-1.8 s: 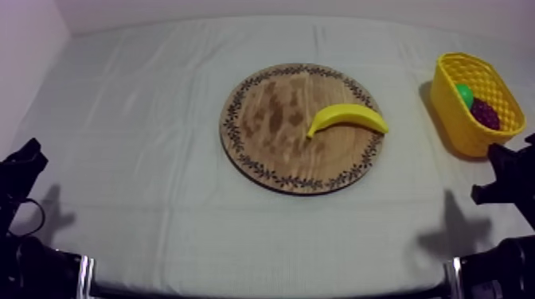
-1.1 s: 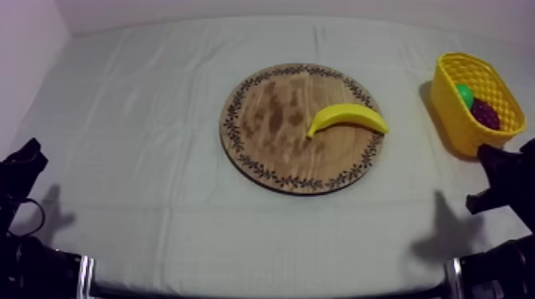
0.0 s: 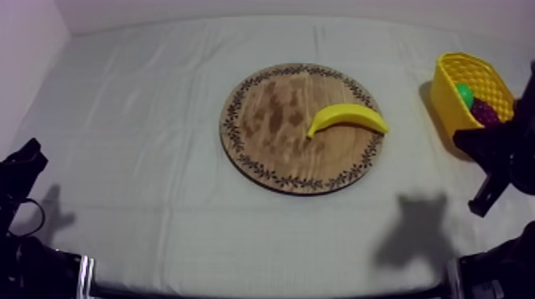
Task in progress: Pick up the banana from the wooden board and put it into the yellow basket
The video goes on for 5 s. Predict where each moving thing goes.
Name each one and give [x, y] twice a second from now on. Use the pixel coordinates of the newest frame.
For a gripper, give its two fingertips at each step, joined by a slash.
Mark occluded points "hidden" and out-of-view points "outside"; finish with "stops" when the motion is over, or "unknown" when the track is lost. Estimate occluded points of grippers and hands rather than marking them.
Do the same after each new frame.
yellow banana: [348, 117] [348, 117] [348, 117] [348, 117] [348, 117] [348, 117] [348, 117] [348, 117] [349, 106] [351, 87] [353, 68]
robot's right gripper: [458, 136]/[458, 135] [434, 74]/[435, 73] [388, 37]/[389, 35] [380, 41]/[385, 14] [376, 63]/[387, 10] [358, 93]/[366, 43] [346, 121]/[353, 77] [345, 136]/[352, 95] [340, 128]/[344, 105] [338, 120]/[341, 103] [343, 83]/[347, 64]

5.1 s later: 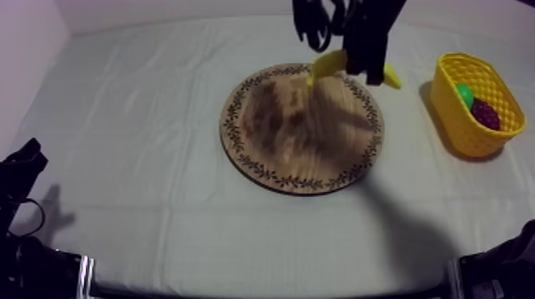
yellow banana: [354, 64] [371, 11] [405, 18] [464, 27] [524, 48] [509, 68] [497, 86] [487, 100] [484, 106] stops
robot's right gripper: [346, 71]/[350, 51] [367, 14]/outside [399, 19]/[408, 2] [456, 25]/[470, 14] [519, 46]/[533, 42] [517, 63]/[532, 60] [491, 88]/[506, 85] [478, 91]/[503, 87] [483, 79]/[518, 71] [508, 57]/[530, 53] [516, 74]/[519, 73]

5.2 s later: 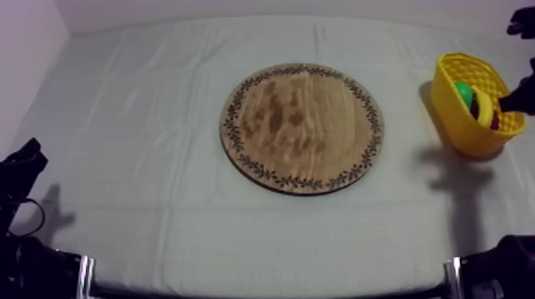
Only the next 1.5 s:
robot's right gripper: [517, 93]/[518, 93] [510, 112]/[510, 112] [489, 150]/[489, 150] [486, 148]/[487, 148]

